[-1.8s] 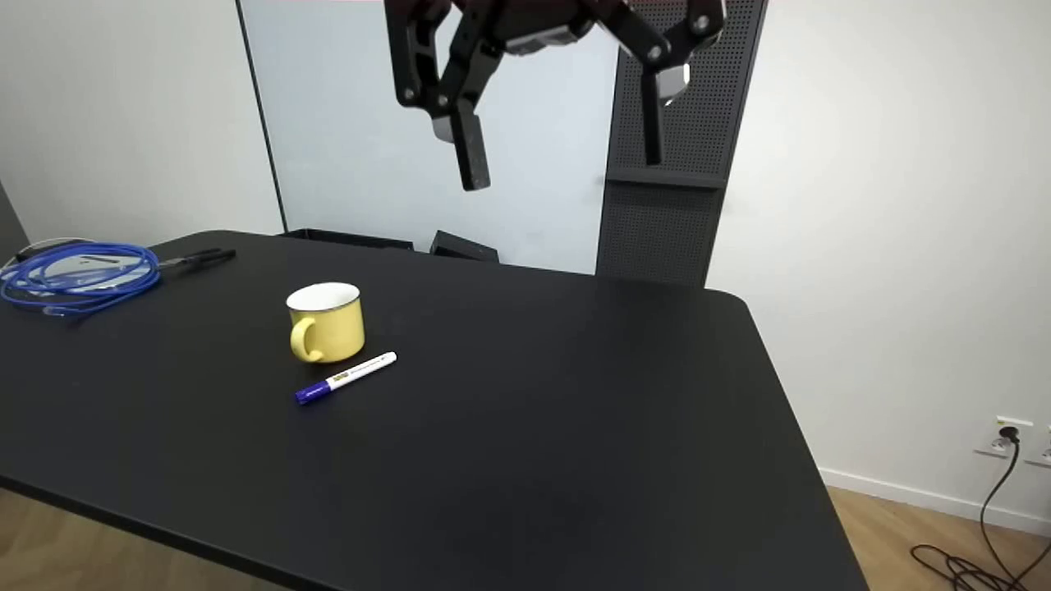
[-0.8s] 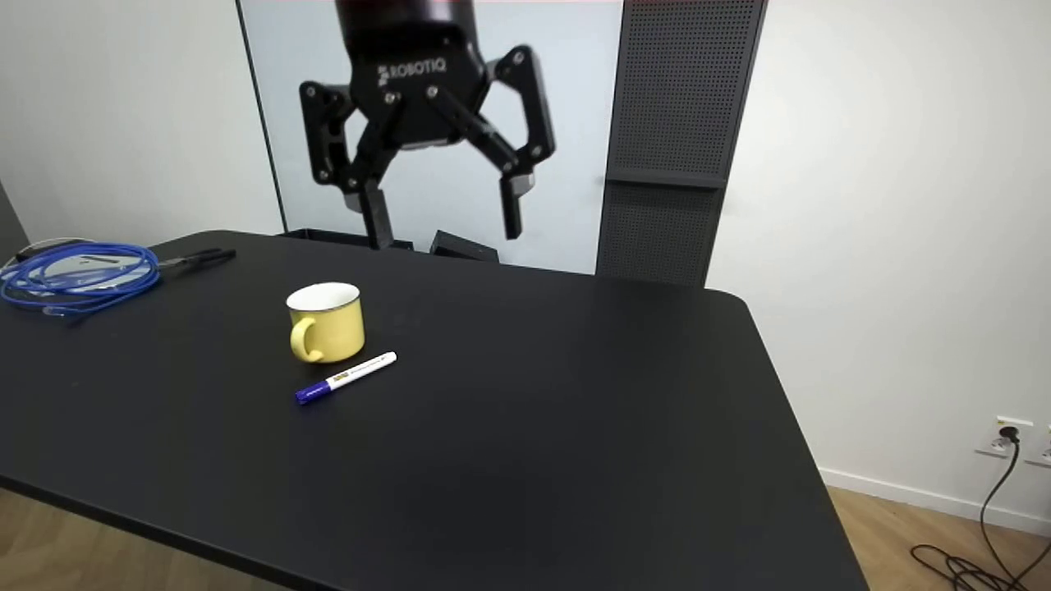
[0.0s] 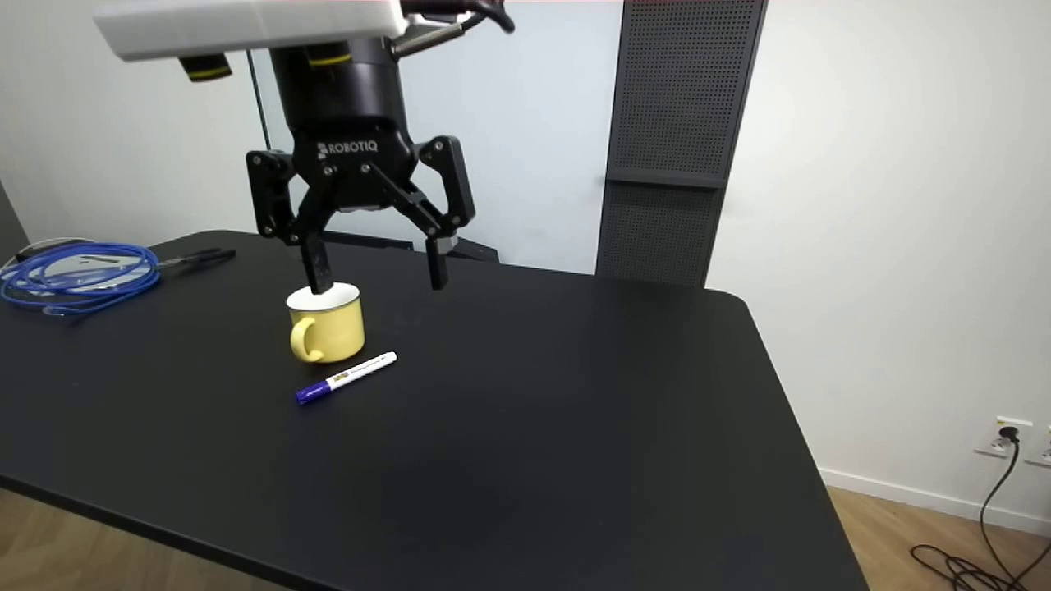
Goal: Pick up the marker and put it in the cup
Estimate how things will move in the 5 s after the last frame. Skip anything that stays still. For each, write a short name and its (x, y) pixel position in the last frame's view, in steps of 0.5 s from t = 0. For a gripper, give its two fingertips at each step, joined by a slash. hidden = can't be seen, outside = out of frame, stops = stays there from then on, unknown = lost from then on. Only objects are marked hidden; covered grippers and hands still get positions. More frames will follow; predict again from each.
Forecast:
gripper: (437, 285)/(330, 289) (381, 326)/(309, 312) (367, 344)/(305, 325) (387, 349)/(334, 328) (382, 358)/(337, 339) (381, 362)/(339, 342) (388, 358)/(347, 337) (396, 362)/(356, 339) (402, 377)/(362, 352) (394, 384)/(354, 359) (381, 388)/(352, 370)

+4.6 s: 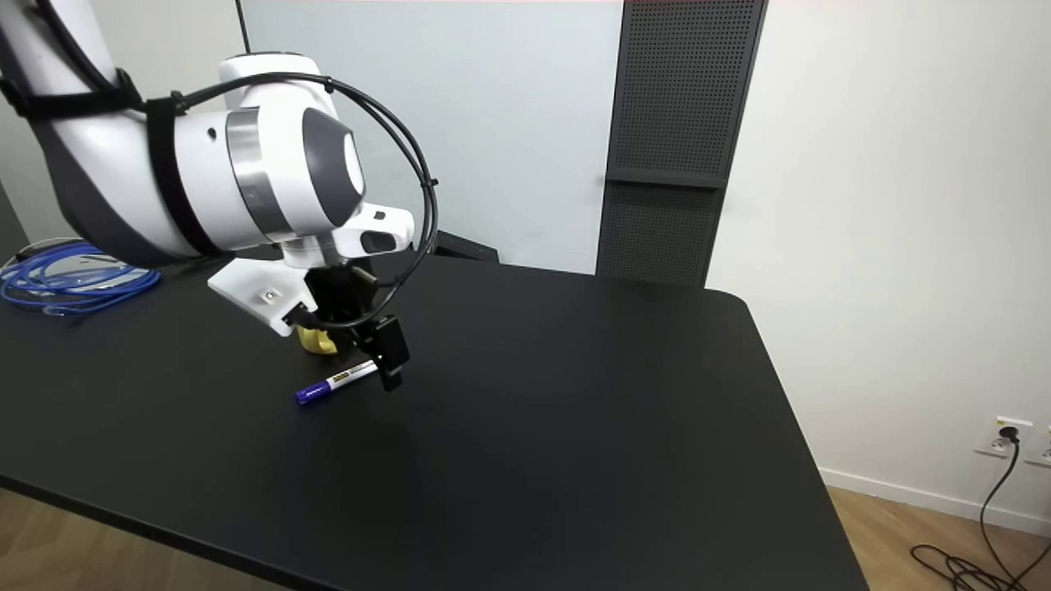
gripper: (391, 385)/(351, 360) (379, 388)/(353, 372) (370, 388)/(367, 386) (376, 392)/(363, 384) (373, 376)/(339, 356) (363, 359)/(322, 337) (372, 373)/(331, 351) (376, 385)/(336, 362) (367, 388)/(326, 366) (356, 387)/(320, 367) (355, 377)/(339, 368)

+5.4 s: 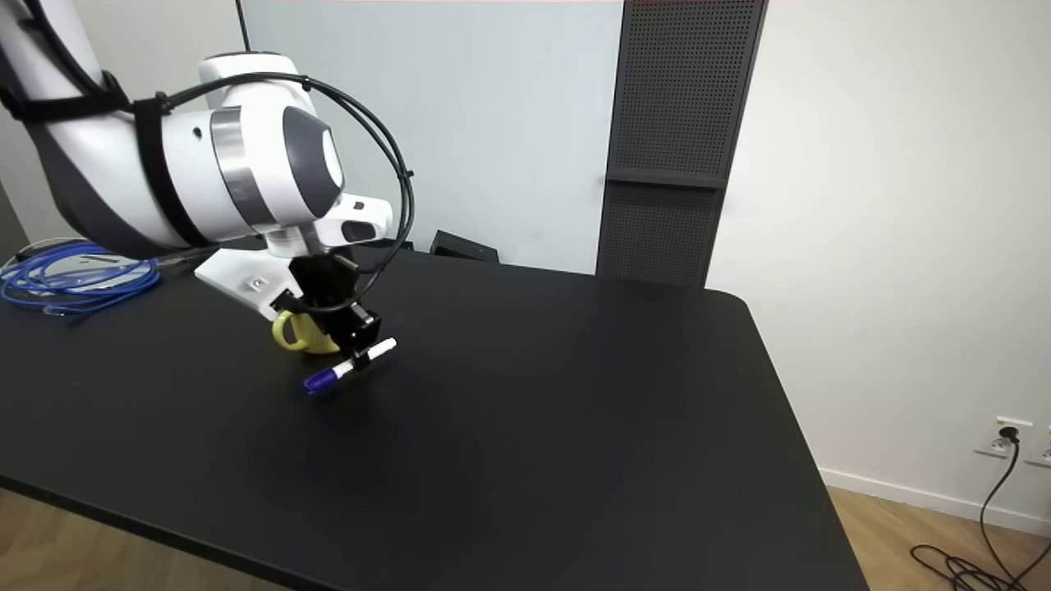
white marker with blue cap: (350, 364) (351, 323) (312, 297) (269, 273) (253, 263) (259, 266) (270, 268) (284, 269) (296, 272) (305, 294) (319, 309)
gripper: (361, 365)/(354, 361) (365, 326)/(358, 323) (317, 276)/(310, 274) (266, 267)/(257, 265) (270, 274)/(262, 271) (277, 284)/(268, 281) (284, 263)/(274, 260) (300, 268)/(290, 266) (312, 281)/(303, 279) (327, 284)/(303, 278) (343, 269)/(299, 258)

